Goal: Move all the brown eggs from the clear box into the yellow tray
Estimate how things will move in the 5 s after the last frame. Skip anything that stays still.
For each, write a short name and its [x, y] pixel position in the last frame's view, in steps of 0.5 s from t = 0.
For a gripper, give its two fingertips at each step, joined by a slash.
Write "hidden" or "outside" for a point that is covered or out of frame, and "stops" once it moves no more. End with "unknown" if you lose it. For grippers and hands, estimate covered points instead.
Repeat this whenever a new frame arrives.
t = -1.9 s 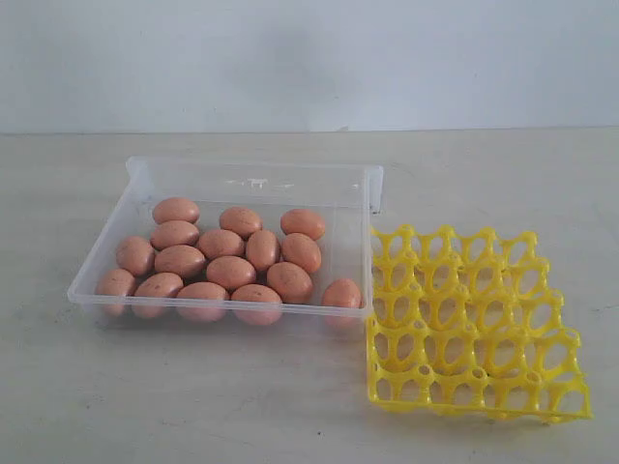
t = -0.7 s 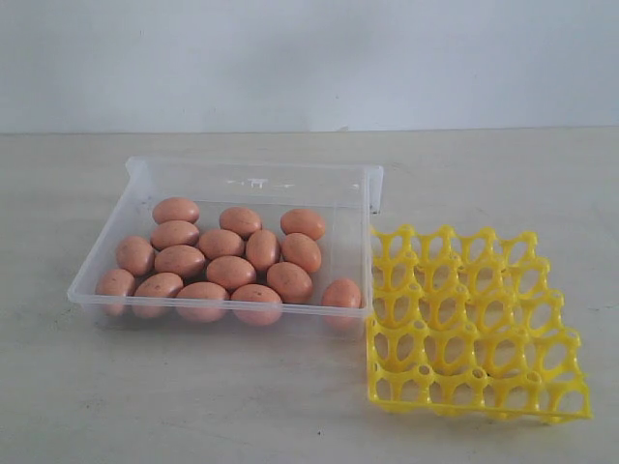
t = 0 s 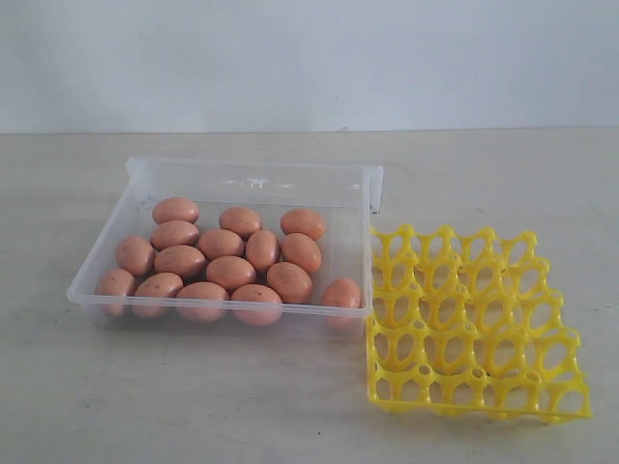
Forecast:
brown egg: [289, 281] [289, 281] [289, 281] [289, 281] [289, 281] [290, 283] [294, 282] [290, 238] [446, 100] [399, 202] [390, 212]
robot's right gripper: outside outside outside [351, 191]/[351, 191] [286, 275]/[320, 236] [279, 268]/[299, 241] [280, 301]/[301, 272] [266, 248]/[300, 228] [413, 106]/[450, 104] [381, 206]/[393, 203] [386, 203]/[404, 191]

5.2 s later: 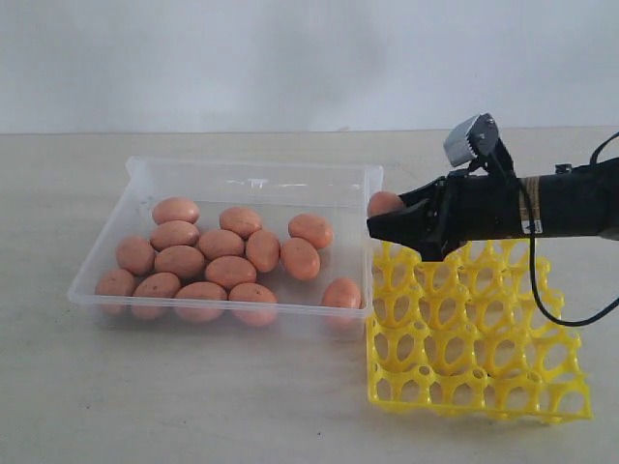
brown egg: [387, 217] [366, 222] [371, 224] [388, 221] [389, 226] [388, 233] [388, 240] stops
robot's right gripper: [369, 228]/[384, 208] [350, 234]/[365, 209] [363, 233]/[379, 212] [369, 232]/[387, 214] [373, 236]/[392, 219] [369, 232]/[391, 213] [363, 150]/[374, 142] [311, 158]/[311, 158] [310, 179]/[310, 179] [262, 244]/[298, 222] [278, 266]/[314, 244]

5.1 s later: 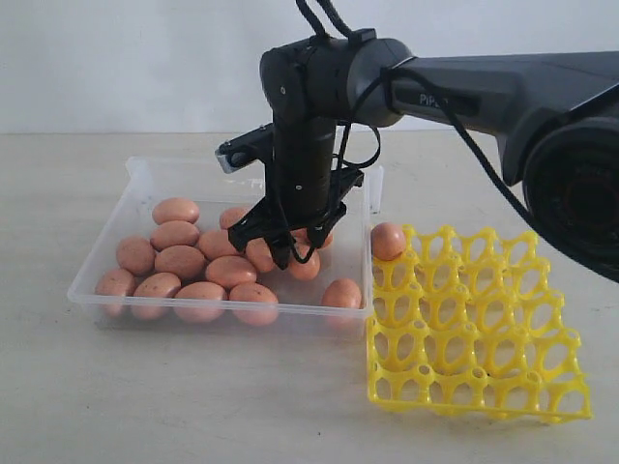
brown egg: [300, 258] [300, 256] [332, 221] [404, 165] [459, 164] [441, 198] [432, 215] [427, 232] [427, 240] stops
brown egg: [310, 231] hidden hidden [302, 250] [312, 257] [318, 272] stops
robot's right gripper: [280, 265]/[315, 244] [280, 273]/[312, 256] [257, 217]/[292, 201] [433, 116]/[475, 111] [433, 150]/[446, 153] [416, 207]/[436, 203] [404, 217]/[424, 207] [407, 230]/[428, 218] [403, 213]/[427, 203] [406, 160]/[432, 153] [337, 39]/[338, 39]

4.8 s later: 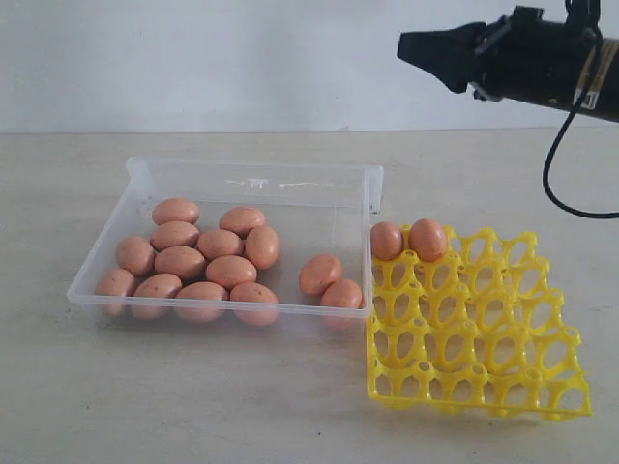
brown egg: [253, 304] [253, 304] [253, 304] [253, 304] [258, 301] [269, 294] [270, 296] [265, 278] [246, 210] [301, 79] [561, 103]
brown egg: [230, 273] [230, 273] [230, 273] [230, 273] [230, 273] [229, 274] [227, 275] [221, 269] [221, 269] [233, 275] [242, 283]
robot's right gripper: [397, 40]/[417, 38] [255, 155]/[255, 155] [249, 217]/[249, 217] [227, 282]/[254, 242] [227, 297]/[255, 257] [232, 292]/[264, 257] [249, 319]/[280, 285] [246, 296]/[274, 269] [219, 218]/[252, 194] [224, 100]/[271, 79] [544, 76]/[590, 91]

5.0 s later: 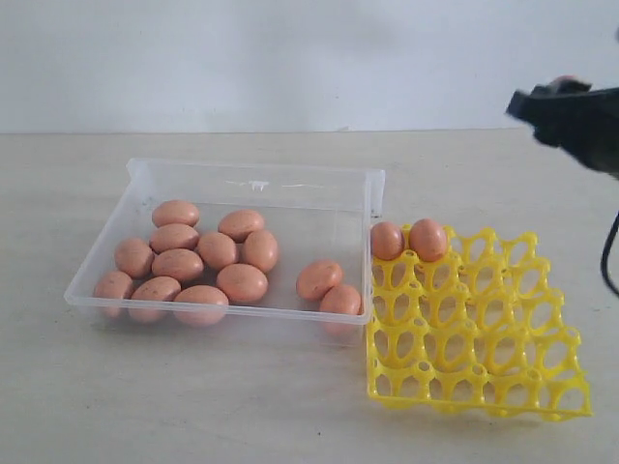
brown egg: [568, 103] [480, 116] [474, 218] [472, 227] [475, 227] [474, 238] stops
brown egg: [242, 283] [241, 284] [241, 284] [241, 284] [241, 284] [241, 284] [241, 284] [241, 284] [241, 284] [241, 271] [242, 253]
robot's right gripper: [535, 88]/[583, 101] [453, 128]/[468, 139] [457, 213]/[478, 216] [451, 224]/[474, 224] [457, 224]/[482, 223] [452, 197]/[478, 201] [353, 109]/[353, 108] [371, 148]/[372, 147] [219, 264]/[264, 245] [225, 289]/[269, 271] [227, 290]/[263, 276]

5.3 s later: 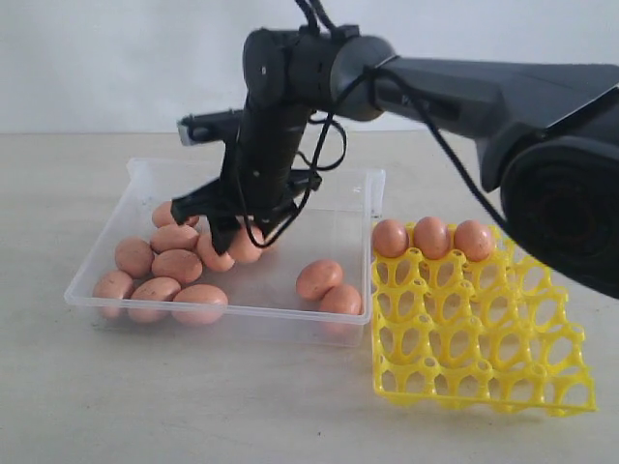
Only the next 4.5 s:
brown egg: [243, 242] hidden hidden hidden hidden [518, 185] [523, 219] [522, 223] [521, 227] [520, 231]
brown egg: [259, 237] [273, 255] [283, 268] [275, 267] [268, 266] [263, 265] [260, 282] [253, 302] [251, 307] [251, 307]
brown egg: hidden hidden [247, 234] [252, 233] [256, 232] [260, 231] [270, 244] [280, 264] [278, 272] [270, 275]
robot's right gripper: [217, 248]/[256, 236] [112, 105]/[165, 82] [142, 13]/[205, 15] outside [496, 121]/[535, 112] [504, 166]/[536, 161] [502, 201]/[532, 196] [501, 214]/[531, 210] [498, 226]/[527, 219] [498, 226]/[528, 219]

